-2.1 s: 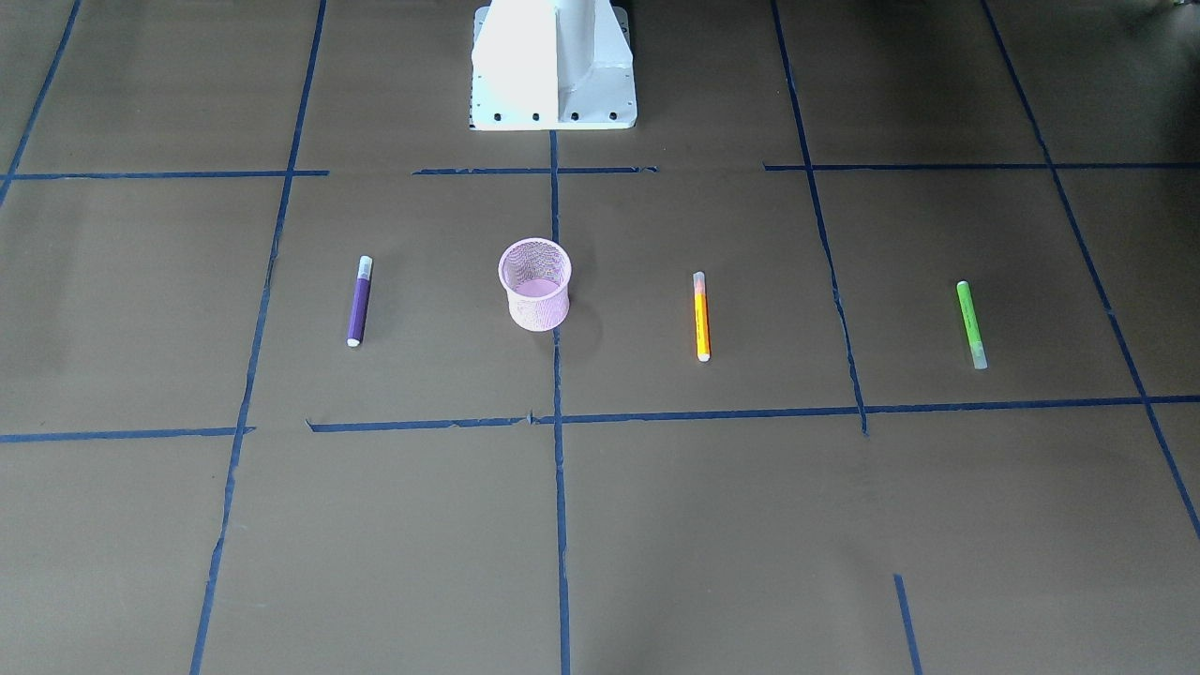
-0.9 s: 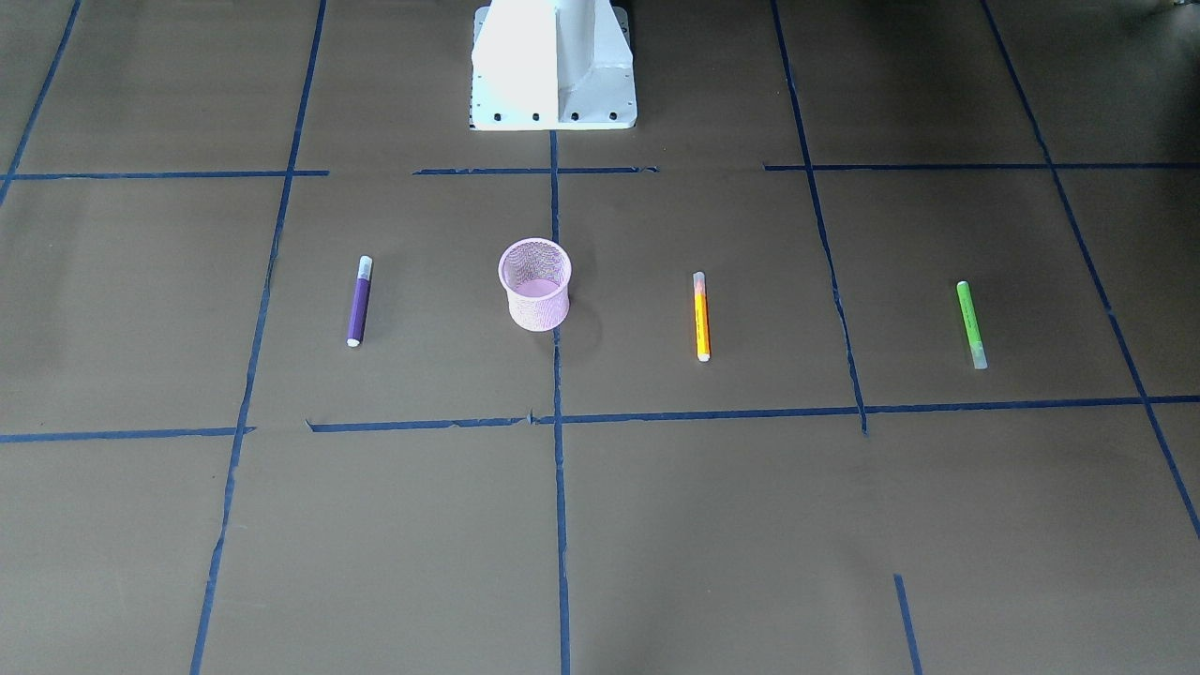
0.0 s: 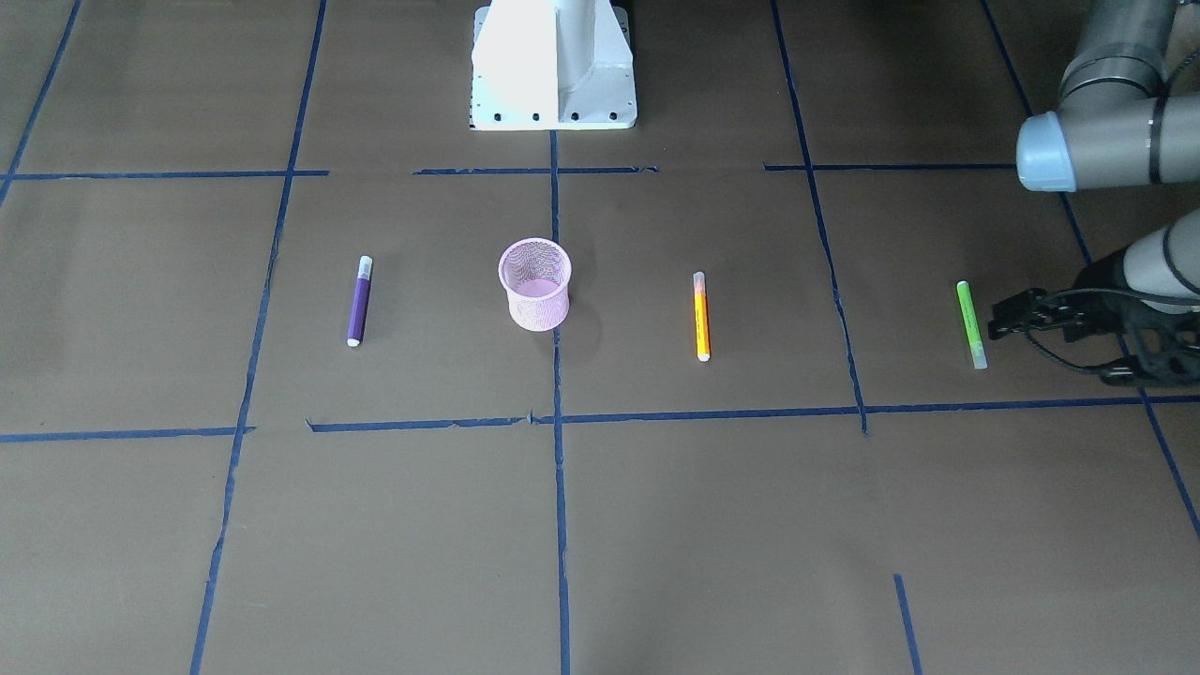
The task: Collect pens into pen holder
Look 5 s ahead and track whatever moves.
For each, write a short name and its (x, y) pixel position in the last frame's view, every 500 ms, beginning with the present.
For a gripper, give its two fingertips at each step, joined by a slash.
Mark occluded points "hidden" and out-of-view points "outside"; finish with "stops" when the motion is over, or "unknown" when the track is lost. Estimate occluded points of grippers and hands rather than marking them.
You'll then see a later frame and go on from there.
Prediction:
robot's left gripper: (1068, 336)/(998, 333) (1032, 333)/(963, 329) (1030, 336)/(961, 332) (1026, 352)/(960, 347) (1038, 361)/(974, 356) (1021, 349)/(960, 344) (1006, 340)/(947, 336) (1004, 339)/(949, 335) (988, 341)/(956, 339) (980, 343)/(960, 341) (974, 343)/(963, 342)

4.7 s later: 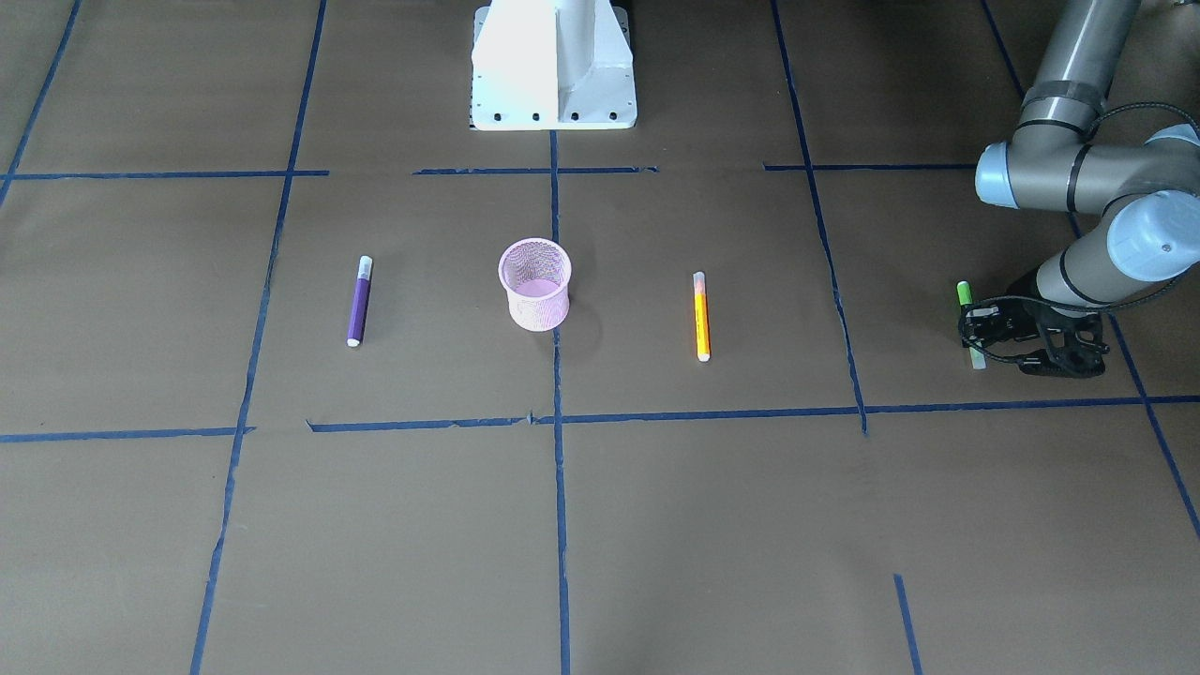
green pen: (971, 324) (967, 321) (955, 324) (923, 346) (858, 358) (763, 361) (659, 340) (558, 312) (551, 287) (546, 270) (547, 270)
robot's left gripper: (976, 343)/(963, 342) (973, 343)/(962, 342) (966, 333)/(954, 332) (948, 361)/(935, 358) (850, 377)/(835, 371) (761, 376)/(747, 369) (674, 366)/(659, 358) (558, 325)/(545, 316) (552, 290)/(541, 281) (541, 280)/(530, 270) (545, 288)/(533, 279)

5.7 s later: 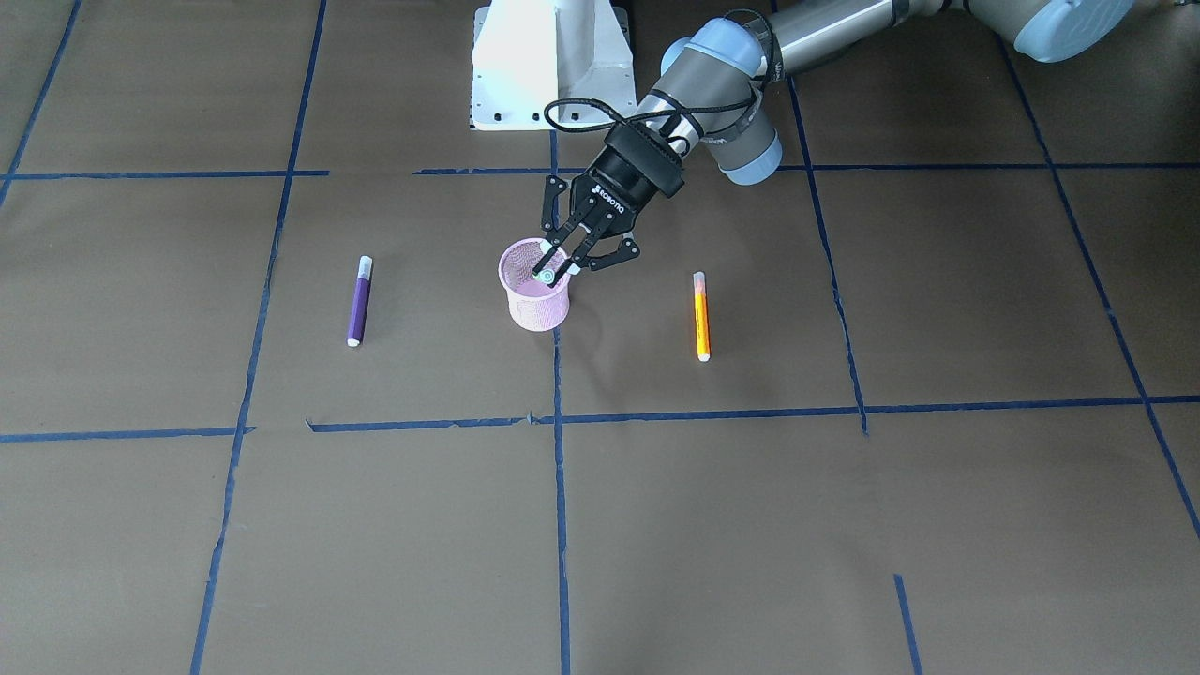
green pen: (549, 270) (542, 259) (540, 271) (537, 284) stops
robot's left gripper: (544, 285)/(533, 275) (535, 268)/(524, 260) (549, 275)/(513, 245) (574, 282)/(512, 234) (644, 286)/(569, 246) (745, 290)/(670, 266) (774, 272)/(701, 255) (777, 272)/(705, 256) (783, 274)/(710, 258) (787, 275)/(714, 260) (799, 283)/(727, 269)

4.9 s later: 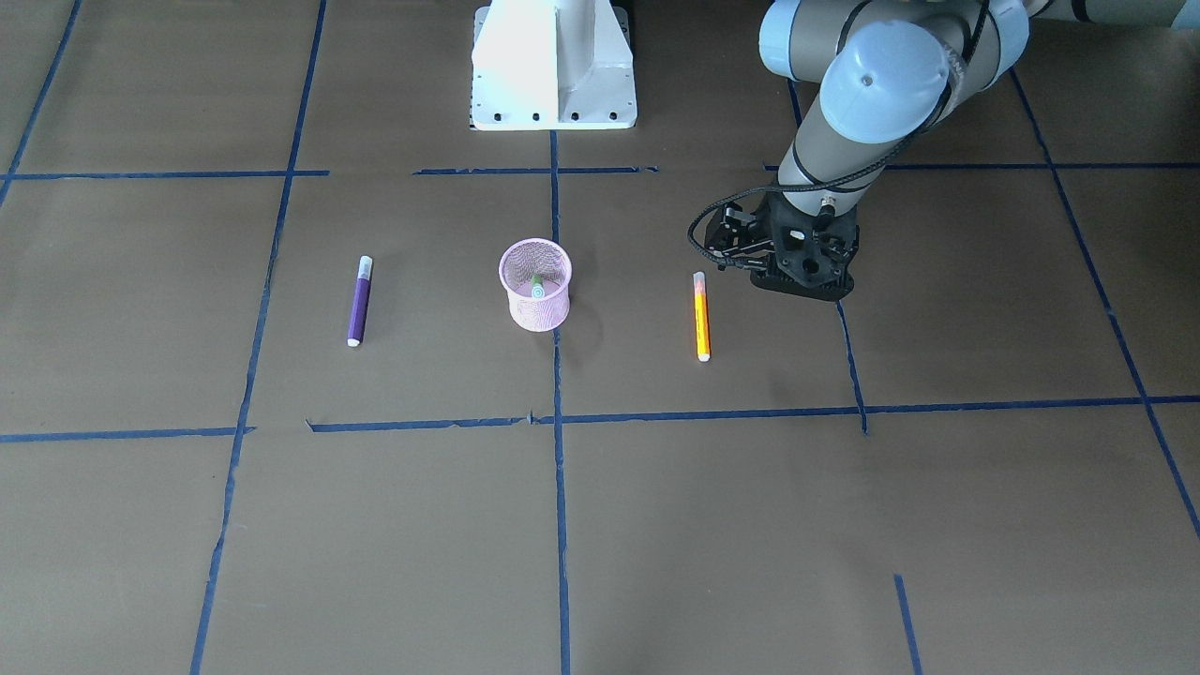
yellow pen: hidden hidden hidden (246, 289) (356, 237) (455, 196) (481, 221) (505, 247) (516, 259) (529, 255) (537, 269)
robot's left gripper: (795, 279)/(723, 265) (783, 288)/(715, 275) (755, 316)/(693, 301) (744, 337)/(684, 320) stops
robot's right gripper: outside outside (59, 307)/(43, 313) (280, 280)/(265, 287) (431, 217)/(416, 224) (471, 190)/(457, 197) (509, 192)/(495, 198) (516, 249)/(502, 253) (520, 276)/(506, 280) (539, 259)/(526, 263) (541, 258)/(529, 262)

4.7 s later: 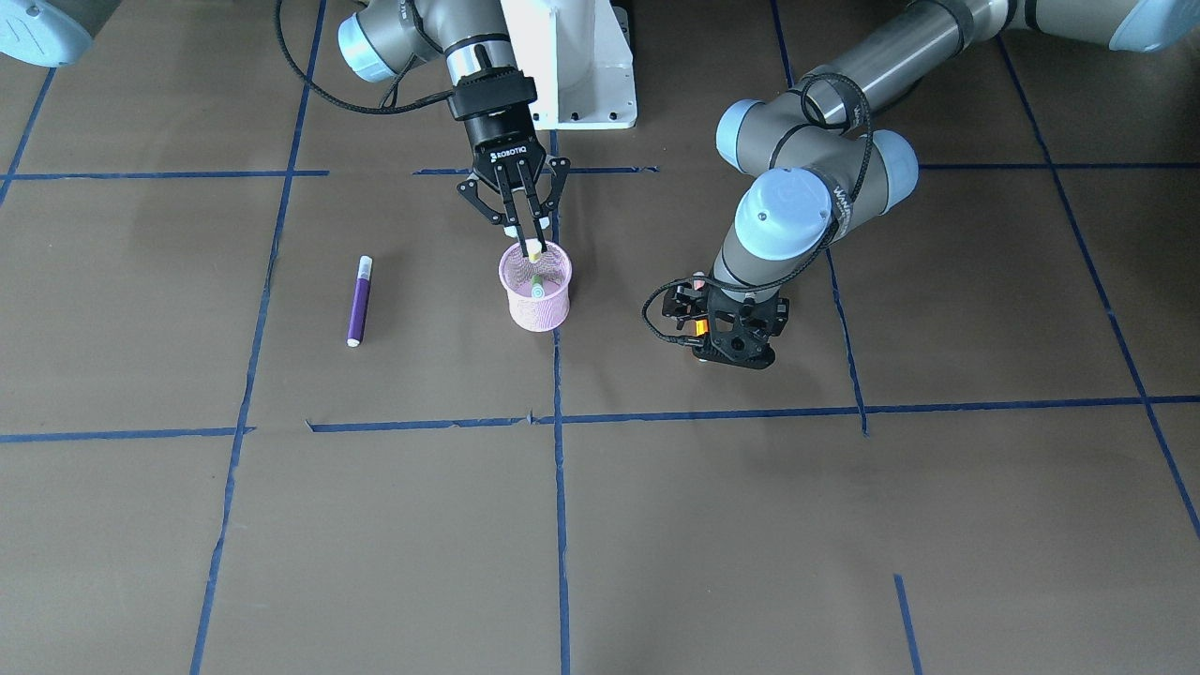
yellow pen: (534, 253) (538, 279) (540, 289) stops
orange pen: (701, 317) (701, 317) (701, 317) (701, 317) (702, 317) (703, 317) (705, 317) (705, 314) (705, 311) (675, 302) (631, 290)
robot's left gripper: (742, 336)/(681, 324) (742, 336)/(681, 324) (743, 336)/(681, 324) (744, 336)/(682, 324) (742, 335)/(683, 323) (726, 334)/(694, 328) (720, 333)/(702, 330) (717, 332)/(706, 330) (715, 327)/(703, 325) (693, 315)/(680, 311) (646, 301)/(632, 297)
robot's right gripper: (543, 255)/(530, 259) (542, 261)/(526, 265) (567, 245)/(501, 262) (530, 258)/(453, 276) (431, 289)/(349, 303) (340, 306)/(258, 319) (300, 311)/(220, 323) (294, 313)/(214, 324) (295, 320)/(217, 329) (361, 312)/(291, 318) (405, 302)/(338, 307)

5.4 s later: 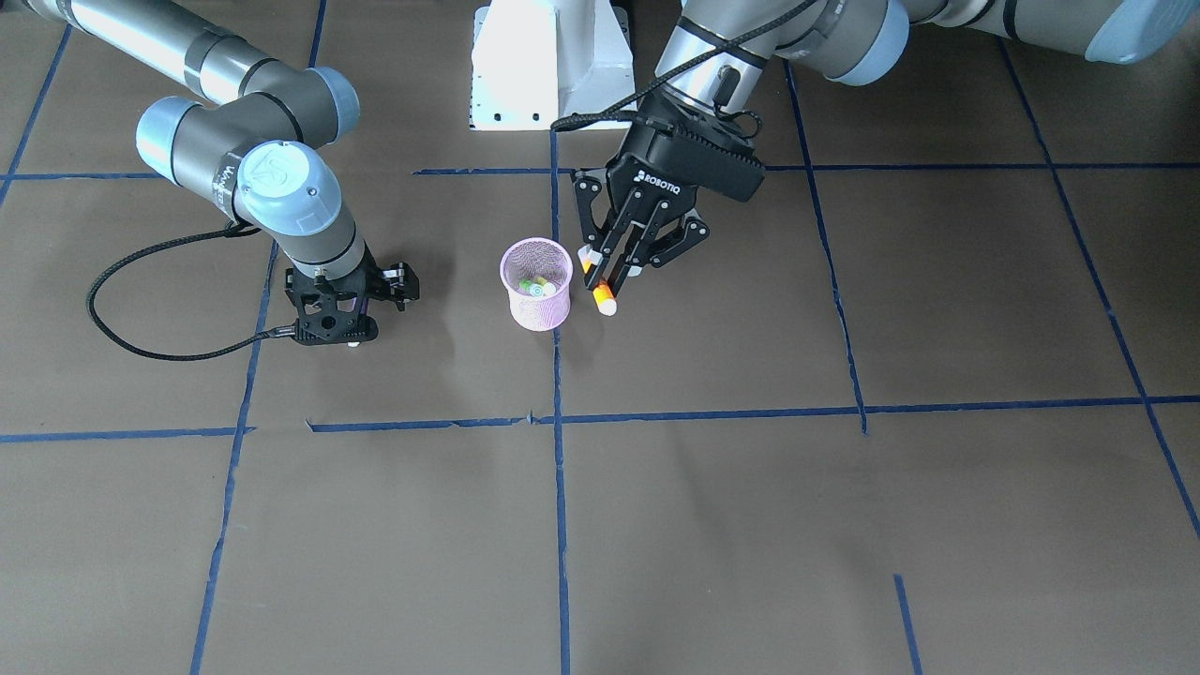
orange pen: (596, 281) (575, 275) (565, 270) (563, 267) (560, 264) (554, 263) (547, 275) (542, 285) stops
robot's left gripper: (606, 294)/(590, 289) (571, 282)/(556, 276) (578, 277)/(565, 271) (577, 275)/(564, 270) (568, 268)/(556, 263) (563, 260)/(550, 255) (582, 256)/(525, 233) (584, 247)/(517, 216) (588, 240)/(517, 205) (601, 261)/(529, 226) (616, 272)/(542, 239)
robot's right gripper: (401, 307)/(334, 311) (391, 314)/(324, 317) (388, 314)/(321, 317) (389, 313)/(322, 317) (390, 313)/(323, 316) (390, 312)/(323, 315) (389, 312)/(322, 315) (386, 313)/(324, 314) (376, 312)/(346, 312) stops

